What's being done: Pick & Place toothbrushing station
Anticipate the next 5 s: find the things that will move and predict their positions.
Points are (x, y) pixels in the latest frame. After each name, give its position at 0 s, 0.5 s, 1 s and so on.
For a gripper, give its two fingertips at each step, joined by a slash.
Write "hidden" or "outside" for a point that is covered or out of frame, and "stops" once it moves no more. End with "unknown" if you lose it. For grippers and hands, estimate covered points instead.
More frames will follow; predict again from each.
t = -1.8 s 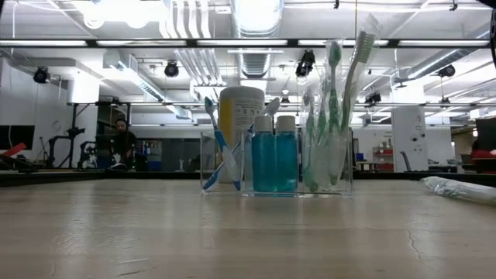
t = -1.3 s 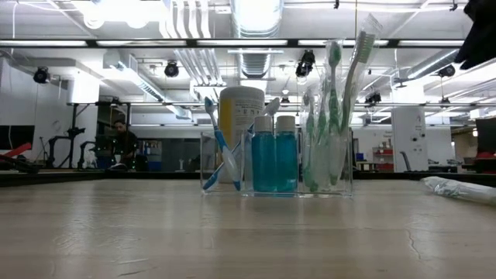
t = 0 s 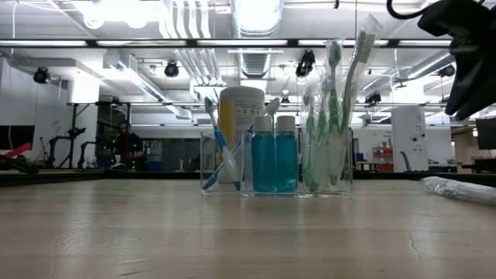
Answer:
robot's left gripper: outside outside outside outside (104, 6)/outside stops
robot's right gripper: (447, 111)/(454, 115) (447, 117)/(454, 120) (446, 116)/(454, 120) (444, 115)/(452, 118) (442, 113)/(449, 117) (422, 122)/(440, 130) (411, 145)/(428, 151) (443, 148)/(458, 151) (427, 166)/(436, 170) (425, 180)/(434, 185) (431, 183)/(432, 184)

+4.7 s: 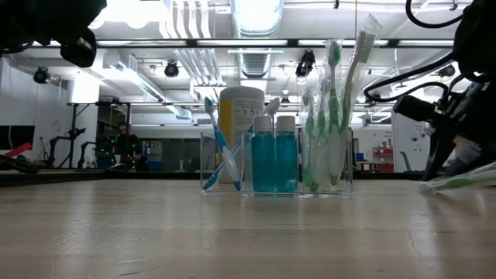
wrapped green toothbrush: (464, 181) (463, 191) (453, 147) (418, 112) (384, 77) (354, 54) (338, 68) (337, 40) (339, 16) (336, 17) (333, 18)
robot's right gripper: (426, 181)/(434, 185) (430, 183)/(430, 183) (409, 116)/(409, 116) (379, 25)/(379, 25) (369, 14)/(369, 14) (344, 2)/(344, 2) (328, 16)/(328, 16) outside outside outside outside

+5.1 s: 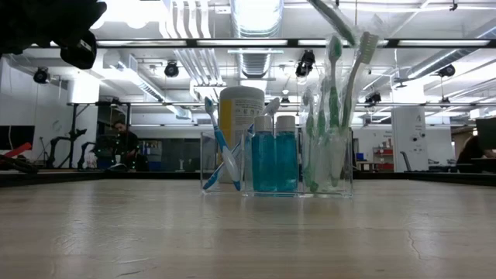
wrapped green toothbrush: (332, 19) (331, 23) (336, 47) (334, 67) (335, 65) (334, 60) (324, 45) (316, 42) (315, 58) (319, 82) (320, 107)
robot's right gripper: outside outside outside (330, 19)/(330, 19) (331, 35)/(331, 35) outside outside outside outside (310, 22)/(310, 22) (308, 40)/(308, 40)

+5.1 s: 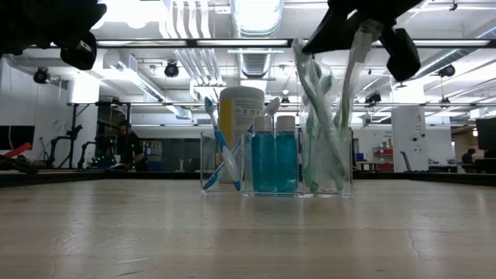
robot's right gripper: (307, 48)/(307, 48) (309, 60)/(309, 60) (310, 59)/(310, 59) (306, 43)/(314, 52) outside outside outside outside outside outside outside

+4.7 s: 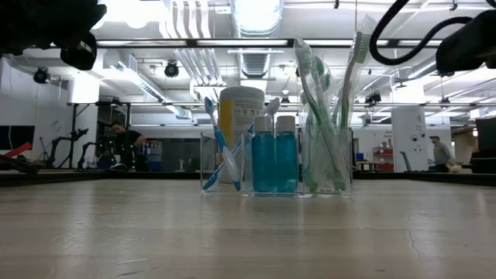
wrapped green toothbrush: hidden hidden hidden hidden hidden hidden (368, 42) (385, 23) (399, 8) hidden hidden
robot's right gripper: outside outside outside outside (494, 104)/(494, 104) outside outside outside outside outside outside

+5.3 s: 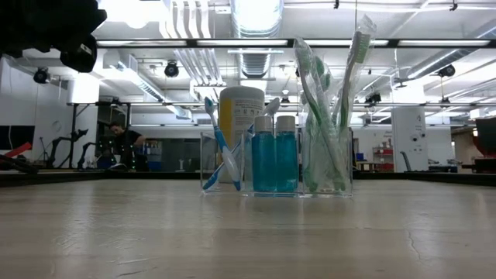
wrapped green toothbrush: (322, 116) (322, 116) (322, 116) (322, 116) (322, 116) (322, 116) (322, 116) (321, 116) (317, 116) (307, 117) (305, 117)
wrapped green toothbrush: hidden hidden hidden hidden (353, 3) (359, 11) (352, 21) (338, 45) (321, 72) (322, 93) (327, 111)
robot's right gripper: outside outside outside outside outside outside outside outside (310, 19)/(310, 19) (308, 41)/(308, 41) (313, 61)/(313, 61)

